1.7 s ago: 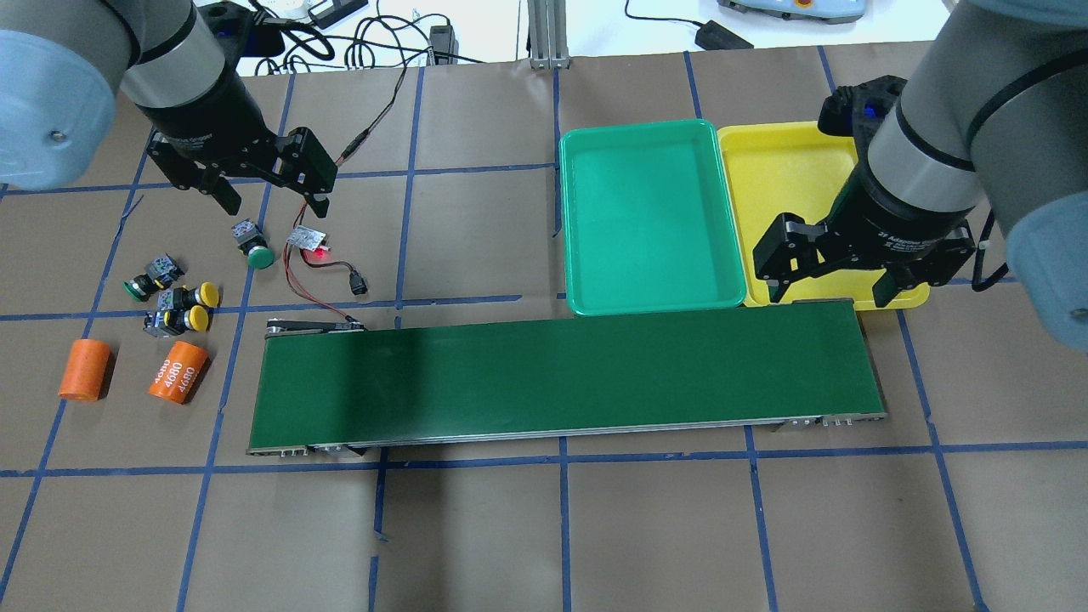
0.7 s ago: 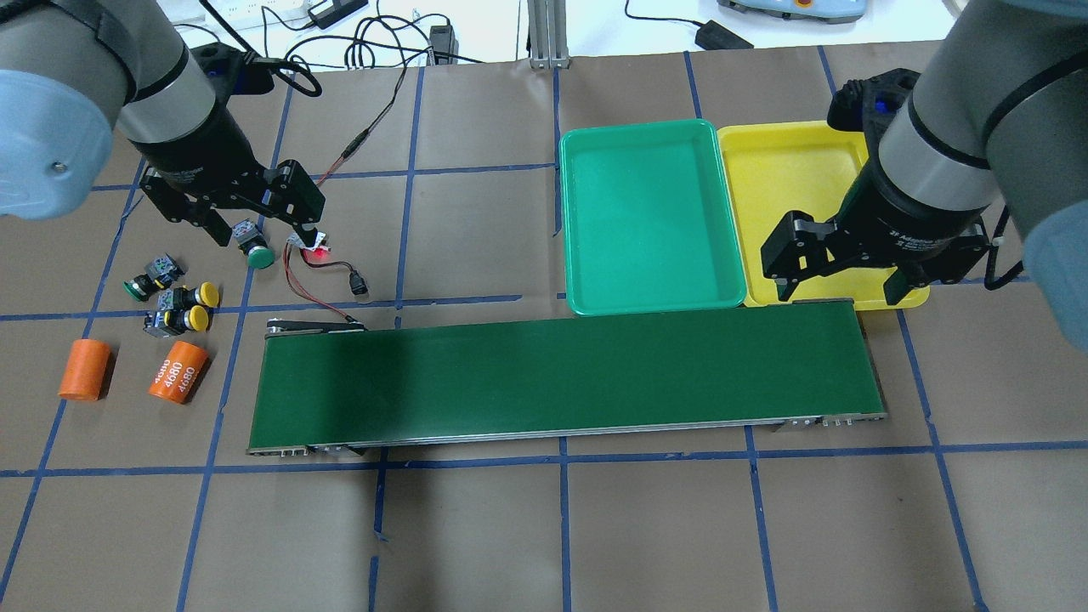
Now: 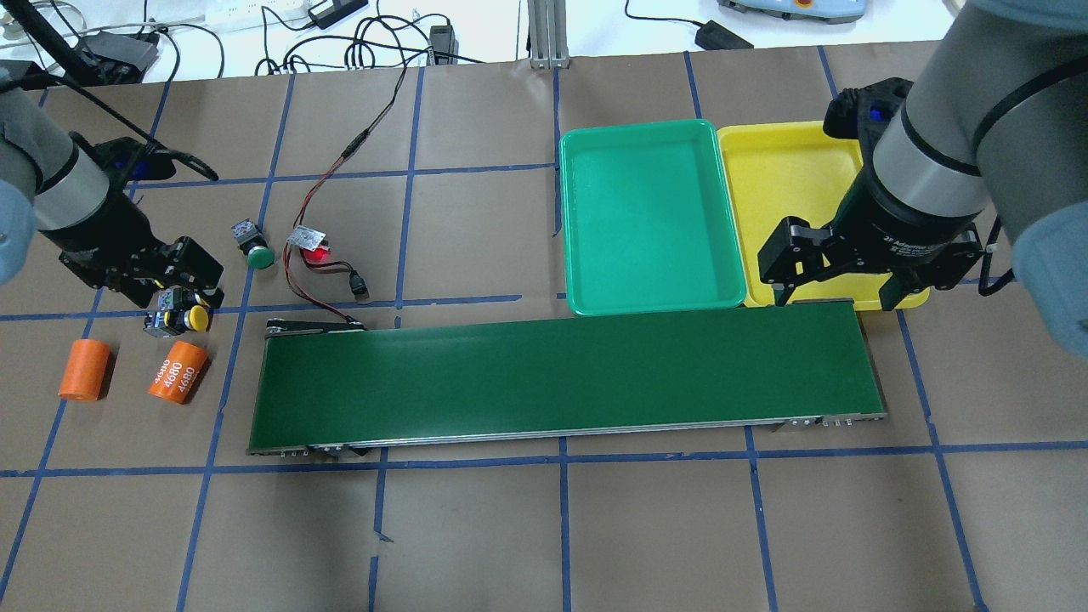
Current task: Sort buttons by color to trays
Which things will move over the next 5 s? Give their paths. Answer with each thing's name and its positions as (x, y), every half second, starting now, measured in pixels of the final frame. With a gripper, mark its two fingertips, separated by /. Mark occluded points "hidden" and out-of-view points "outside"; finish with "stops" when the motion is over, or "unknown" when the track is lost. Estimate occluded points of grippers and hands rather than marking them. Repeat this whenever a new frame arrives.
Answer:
orange cylinder marked 4680: (179, 372) (180, 373) (181, 373) (181, 369) (175, 325) (270, 345) (321, 362) (344, 372) (359, 377) (374, 376) (388, 376)
robot's left gripper: (153, 301)/(219, 301) (117, 336)/(174, 343) (149, 366)/(200, 376) (172, 373)/(201, 382) (168, 327)/(195, 340) (260, 332)/(275, 360) (315, 355)/(319, 387) (324, 322)/(331, 378) (241, 226)/(264, 278) (210, 190)/(257, 211) (212, 209)/(266, 202)
robot's right gripper: (782, 296)/(879, 300) (780, 300)/(876, 305) (780, 300)/(876, 305) (779, 309)/(875, 314) (779, 313)/(874, 318) (779, 313)/(874, 318) (779, 314)/(874, 318) (779, 312)/(874, 317) (779, 312)/(874, 317) (779, 315)/(874, 320) (777, 322)/(871, 327)

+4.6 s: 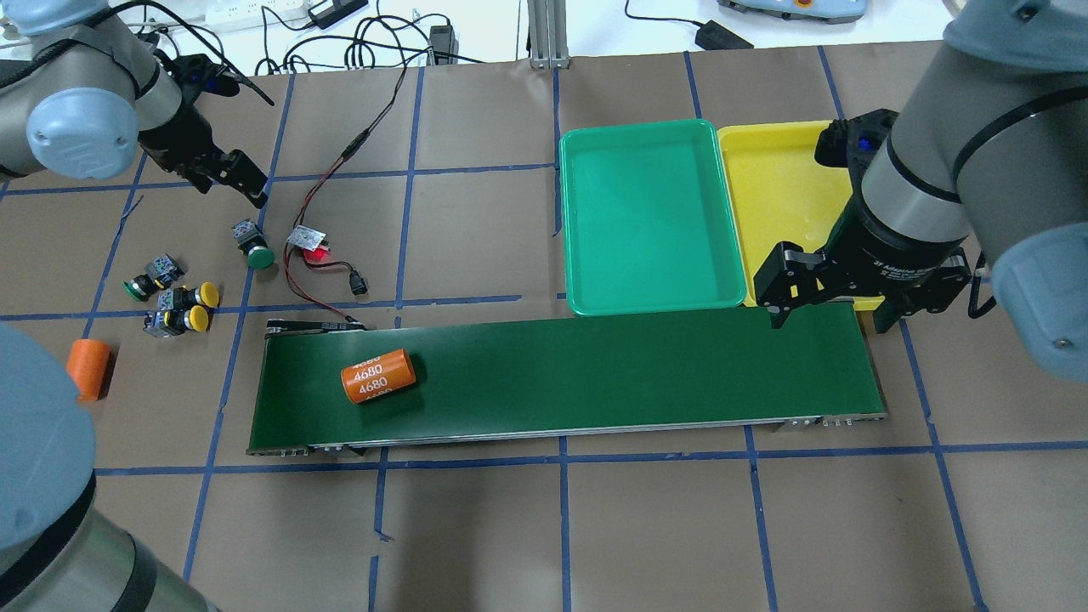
orange cylinder marked 4680: (377, 376) (392, 376) (408, 377) (423, 377) (437, 377) (451, 376) (465, 375) (478, 374) (492, 374) (505, 372) (519, 372)
green push button: (253, 243) (253, 243) (253, 243) (259, 245) (293, 294) (328, 344) (350, 361) (370, 370) (385, 372) (397, 371) (410, 370)
robot's left gripper: (209, 190)/(260, 203) (217, 216)/(270, 204) (232, 242)/(281, 228) (248, 235)/(271, 229) (267, 242)/(291, 238) (324, 319)/(352, 317) (332, 348)/(371, 346) (230, 286)/(294, 280) (147, 258)/(200, 264) (120, 253)/(165, 268) (124, 252)/(166, 271)

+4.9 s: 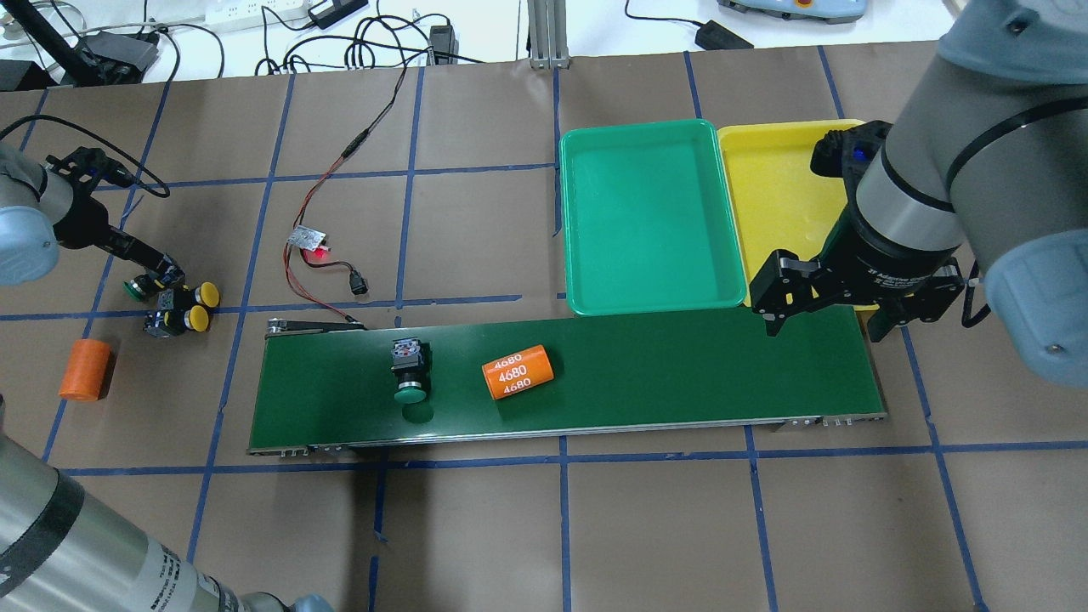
orange cylinder marked 4680: (517, 372) (531, 371) (544, 371) (557, 369) (570, 369) (584, 367) (596, 367) (609, 366) (621, 365) (635, 364) (648, 362)
green push button: (408, 371) (421, 369) (435, 369) (447, 368) (460, 367) (474, 365) (486, 365) (498, 364) (511, 364) (525, 364) (537, 362)
green push button: (153, 277) (133, 284) (121, 286) (123, 289) (124, 291) (135, 273) (218, 308) (301, 343) (373, 371) (394, 374) (407, 374)
robot's left gripper: (122, 250)/(165, 269) (121, 273)/(157, 287) (127, 279)/(148, 286) (119, 276)/(153, 288) (121, 280)/(154, 291) (133, 256)/(153, 261) (252, 251)/(280, 248) (332, 324)/(362, 314) (358, 361)/(389, 350) (267, 290)/(334, 274) (153, 275)/(208, 280)
robot's right gripper: (774, 326)/(867, 332) (776, 327)/(870, 333) (775, 335)/(868, 340) (775, 336)/(868, 341) (775, 336)/(868, 340) (775, 337)/(868, 342) (775, 338)/(868, 343) (775, 338)/(868, 344) (775, 337)/(868, 342) (774, 323)/(866, 329) (752, 295)/(839, 300)

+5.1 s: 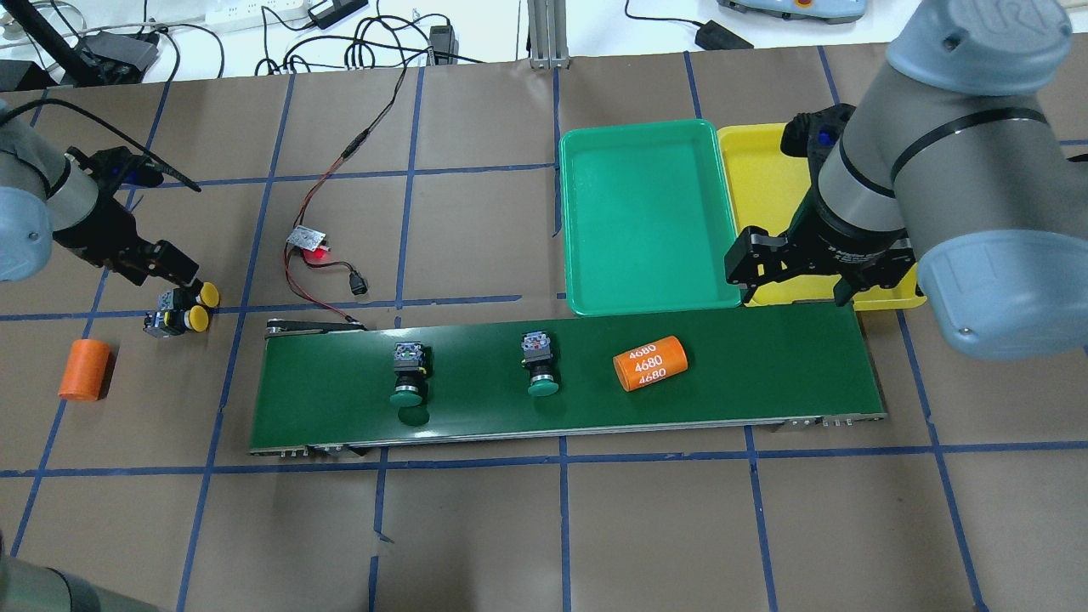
orange cylinder marked 4680: (649, 362) (664, 362) (678, 360) (691, 360) (705, 360) (720, 359) (733, 357) (746, 356) (759, 355) (772, 354) (785, 354)
plain orange cylinder: (85, 369) (85, 369) (85, 369) (85, 369) (87, 370) (97, 369) (158, 354) (219, 339) (279, 328) (306, 355) (333, 377)
green push button: (539, 362) (552, 362) (566, 360) (580, 360) (593, 360) (607, 356) (623, 330) (640, 304) (661, 262) (655, 205) (651, 199)
green push button: (408, 374) (421, 373) (435, 372) (448, 371) (461, 370) (475, 369) (488, 368) (501, 368) (514, 367) (527, 366) (541, 365)
robot's left gripper: (149, 280)/(200, 289) (141, 291)/(164, 332) (75, 308)/(107, 345) (34, 343)/(93, 345) (68, 357)/(122, 347) (82, 366)/(114, 362) (72, 325)/(101, 328) (187, 314)/(204, 335) (292, 310)/(298, 340) (325, 343)/(326, 375) (332, 325)/(333, 386)
robot's right gripper: (748, 294)/(834, 298) (686, 298)/(768, 303) (616, 308)/(692, 316) (591, 327)/(664, 334) (571, 340)/(641, 346) (569, 351)/(637, 356) (578, 357)/(641, 361) (609, 351)/(638, 354) (643, 263)/(673, 269) (641, 194)/(667, 199) (637, 202)/(663, 205)

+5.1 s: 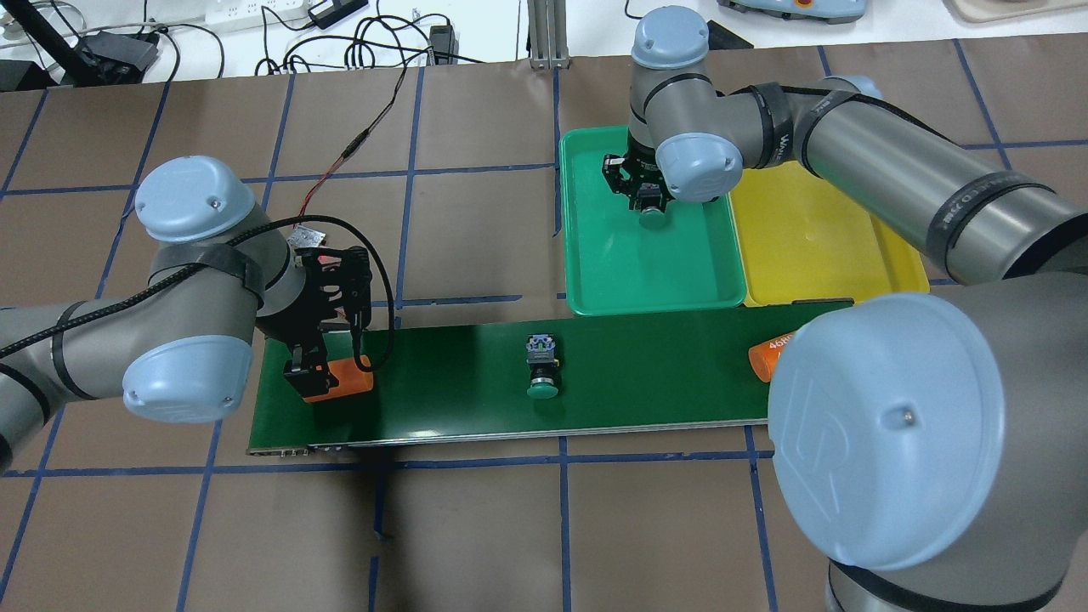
orange cylinder marked 4680: (787, 354) (802, 352) (816, 352) (831, 350) (847, 350) (863, 348) (893, 339) (918, 330) (918, 330) (918, 330) hidden
plain orange cylinder: (337, 379) (350, 391) (364, 384) (377, 378) (391, 381) (406, 381) (419, 379) (434, 377) (449, 376) (463, 376) (477, 375)
green push button: (542, 365) (556, 365) (569, 364) (585, 364) (599, 362) (613, 362) (627, 361) (642, 358) (652, 346) (670, 259) (672, 235)
yellow push button: hidden (177, 321) (177, 321) (177, 321) (177, 321) (176, 321) (167, 317) (166, 319) (261, 337) hidden hidden
robot's left gripper: (331, 320)/(332, 382) (270, 254)/(284, 312) (163, 256)/(190, 298) (134, 288)/(161, 324) (140, 303)/(164, 338) (155, 315)/(173, 344) (156, 323)/(164, 335) (141, 341)/(154, 351) (243, 374)/(266, 374) (321, 401)/(345, 397) (324, 405)/(364, 400)
robot's right gripper: (637, 202)/(664, 205) (635, 186)/(692, 193) (652, 183)/(719, 190) (673, 258)/(750, 268) (640, 311)/(715, 320) (602, 330)/(673, 338) (598, 338)/(665, 344) (611, 345)/(664, 350) (636, 337)/(666, 340) (658, 247)/(689, 251) (687, 174)/(715, 175)

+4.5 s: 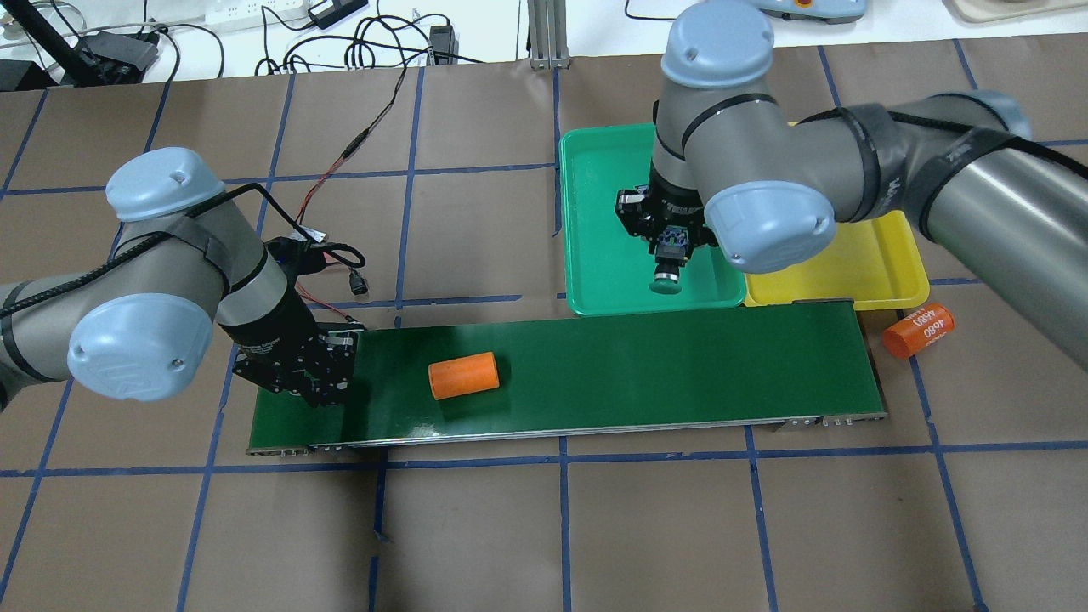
plain orange cylinder: (462, 376) (476, 375) (490, 374) (505, 373) (519, 372) (535, 371) (550, 370) (565, 368) (580, 367) (594, 366) (608, 365)
green push button: (670, 260) (672, 236) (674, 212) stops
yellow push button: hidden hidden (377, 389) (387, 389) (401, 388) (416, 386) (431, 386) (446, 385) (459, 384) (473, 383) (487, 382)
yellow push button: hidden hidden (187, 286) (187, 286) (187, 286) (187, 286) (186, 283) (230, 309) (301, 353) (334, 372) (361, 386)
robot's left gripper: (320, 400)/(344, 396) (325, 406)/(364, 401) (248, 313)/(316, 312) (174, 252)/(236, 251) (148, 255)/(199, 262) (165, 283)/(210, 295) (176, 292)/(197, 298) (203, 295)/(227, 299) (294, 360)/(323, 358) (330, 395)/(360, 388) (326, 376)/(374, 365)
robot's right gripper: (657, 251)/(688, 255) (686, 176)/(715, 177) (676, 180)/(704, 181) (660, 179)/(718, 182) (672, 171)/(731, 174) (701, 156)/(772, 161) (719, 180)/(805, 189) (726, 205)/(816, 213) (735, 207)/(826, 215) (732, 214)/(821, 222) (731, 219)/(820, 228)

